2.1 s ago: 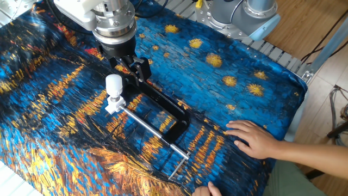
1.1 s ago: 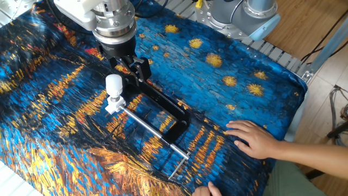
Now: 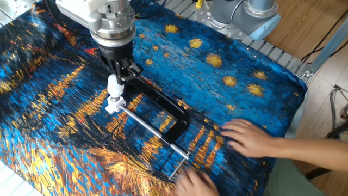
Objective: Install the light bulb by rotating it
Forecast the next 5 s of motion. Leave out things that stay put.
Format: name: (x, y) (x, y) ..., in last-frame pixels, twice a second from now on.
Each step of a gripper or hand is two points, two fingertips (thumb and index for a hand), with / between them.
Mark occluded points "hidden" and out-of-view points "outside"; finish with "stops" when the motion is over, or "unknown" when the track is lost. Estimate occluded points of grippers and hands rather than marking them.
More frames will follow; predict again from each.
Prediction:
white light bulb: (115, 88) (115, 88) (119, 92) (125, 97) (130, 101) (131, 102) stops
white bulb socket: (115, 106) (115, 106) (119, 109) (124, 115) (129, 119) (130, 120) stops
black C-clamp with steel screw: (153, 119) (153, 119) (158, 122) (164, 126) (169, 129) (170, 130) (171, 131) stops
hand on the left: (200, 171)/(188, 168) (192, 159)/(180, 160) (197, 158)/(183, 160) (202, 160)/(190, 162) (201, 161)/(196, 164) (201, 162)/(197, 166) (202, 163)/(197, 167) (201, 164)/(197, 168) stops
hand on the right: (228, 143)/(220, 133) (189, 137)/(179, 124) (185, 140)/(175, 127) (192, 146)/(183, 132) (197, 150)/(188, 136) (198, 151)/(189, 137) (199, 152)/(189, 138) stops
gripper: (122, 82)/(122, 82) (123, 81)/(123, 81) (126, 81)/(126, 81) (130, 82)/(130, 82) (129, 83)/(129, 83) (124, 86)/(123, 85) (123, 87)/(120, 86) (128, 89)/(118, 85) (132, 89)/(119, 85) (130, 95)/(118, 91) (130, 98)/(113, 93)

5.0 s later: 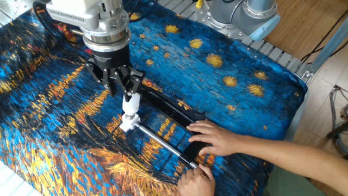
white light bulb: (131, 105) (130, 107) (128, 108) (125, 112) (122, 116) (120, 118) (120, 119) (120, 119) (119, 120) (119, 121) (117, 123)
white bulb socket: (130, 123) (129, 125) (127, 126) (125, 130) (122, 135) (121, 137) (121, 137) (120, 138) (120, 139) (119, 140) (118, 142)
black C-clamp with steel screw: (171, 133) (170, 134) (169, 135) (167, 138) (165, 142) (164, 143) (164, 144) (163, 145) (163, 146) (163, 146) (161, 148)
hand on the left: (200, 166)/(196, 168) (199, 166)/(196, 169) (199, 167)/(196, 170) (198, 169)/(195, 173) (197, 173)/(194, 176) (196, 174)/(192, 178) (195, 175)/(191, 179) (195, 176)/(190, 180) (194, 177)/(191, 181) stops
hand on the right: (199, 154)/(189, 140) (199, 153)/(188, 141) (199, 153)/(187, 141) (199, 153)/(187, 143) (200, 153)/(186, 146) (200, 153)/(186, 147) stops
gripper: (130, 98)/(113, 93) (126, 96)/(110, 91) (125, 96)/(109, 91) (126, 96)/(109, 91) (126, 98)/(109, 93) (123, 93)/(105, 88) (124, 96)/(107, 91) (125, 104)/(107, 99) (124, 110)/(106, 105) (123, 114)/(105, 109) (124, 117)/(105, 112)

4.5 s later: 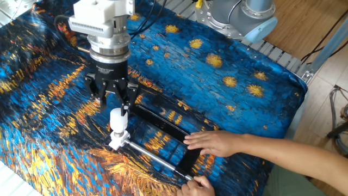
white light bulb: (119, 121) (117, 123) (115, 125) (115, 126) (114, 127) (113, 128) (112, 131) (111, 131) (110, 132) (109, 132) (107, 130)
white bulb socket: (119, 140) (118, 142) (116, 144) (116, 144) (115, 145) (115, 146) (113, 149) stops
black C-clamp with steel screw: (163, 146) (161, 148) (160, 150) (160, 150) (160, 151) (159, 152) (158, 154) stops
hand on the left: (194, 177)/(191, 181) (193, 179)/(190, 183) (192, 180)/(189, 184) (192, 180)/(189, 184) (192, 181)/(188, 185) (192, 182)/(188, 186) (191, 183)/(188, 187) (191, 183)/(188, 188) (192, 183)/(187, 188) (192, 183)/(184, 189) (191, 185)/(183, 191)
hand on the right: (200, 154)/(188, 148) (199, 155)/(187, 149) (198, 156)/(185, 151) (198, 156)/(185, 151) (197, 156)/(185, 152) (197, 156)/(184, 152) (197, 156)/(183, 154) (197, 156)/(183, 154) (197, 157)/(183, 154) (196, 157)/(185, 155) (196, 159)/(187, 157)
gripper: (123, 113)/(105, 108) (124, 116)/(105, 112) (124, 117)/(106, 113) (124, 119)/(106, 116) (123, 122)/(104, 118) (122, 124)/(103, 120) (121, 126)/(104, 122) (116, 126)/(106, 124) (107, 127)/(107, 127) stops

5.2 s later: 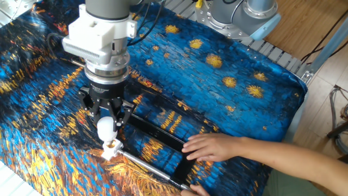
white light bulb: (107, 130) (111, 120) (113, 113) (114, 113) (115, 114) (118, 115) (120, 117) (120, 120) (120, 118) (122, 115) (123, 113)
white bulb socket: (112, 150) (116, 140) (120, 131) (122, 128) (121, 130) (122, 130) (122, 131) (122, 131) (122, 130) (123, 129) (124, 127)
black C-clamp with steel screw: (157, 155) (160, 148) (163, 141) (164, 138) (163, 139) (163, 139) (164, 138) (165, 138) (165, 138) (165, 137) (166, 136)
hand on the left: (191, 186)/(183, 191) (192, 180)/(184, 185) (193, 173)/(186, 178) (194, 169)/(187, 174) (194, 170)/(187, 175) (194, 169)/(187, 174) (194, 169)/(187, 173) stops
hand on the right: (196, 160)/(187, 158) (197, 158)/(191, 153) (197, 155)/(194, 148) (197, 152)/(196, 145) (197, 152)/(195, 145) (197, 151)/(195, 145) (198, 151)/(196, 145) (198, 151)/(197, 145) stops
gripper: (107, 126)/(107, 126) (110, 120)/(110, 120) (114, 109)/(114, 109) (113, 110)/(113, 110) (115, 112)/(115, 112) (118, 110)/(118, 110) (121, 115)/(121, 115) (120, 119)/(120, 119) (119, 115)/(119, 115) (122, 110)/(121, 111) (123, 108)/(123, 108)

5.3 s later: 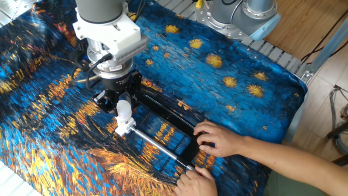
hand on the right: (200, 148)/(198, 143) (200, 148)/(198, 143) (200, 148)/(198, 143) (200, 148)/(198, 143) (200, 150)/(198, 144) (199, 152)/(198, 144) (199, 153)/(198, 145) stops
gripper: (123, 109)/(123, 109) (124, 109)/(124, 109) (125, 109)/(124, 109) (125, 109)/(125, 109) (125, 109)/(125, 109) (126, 110)/(125, 110) (126, 111)/(125, 111) (125, 111)/(125, 112) (123, 113)/(123, 114) (123, 115)/(123, 115) (122, 117)/(122, 117)

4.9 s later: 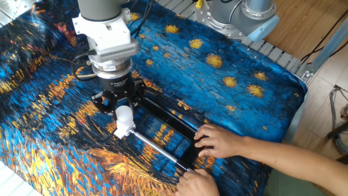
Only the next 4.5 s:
white light bulb: (125, 117) (122, 119) (121, 123) (120, 123) (120, 120) (120, 114) (119, 114) (123, 112) (122, 111) (122, 115)
gripper: (122, 116)/(122, 116) (120, 119)/(120, 120) (118, 122)/(118, 122) (118, 120)/(117, 120) (116, 113)/(115, 113) (117, 109)/(116, 109) (119, 109)/(119, 109) (124, 106)/(123, 106) (122, 107)/(122, 107) (122, 112)/(122, 112)

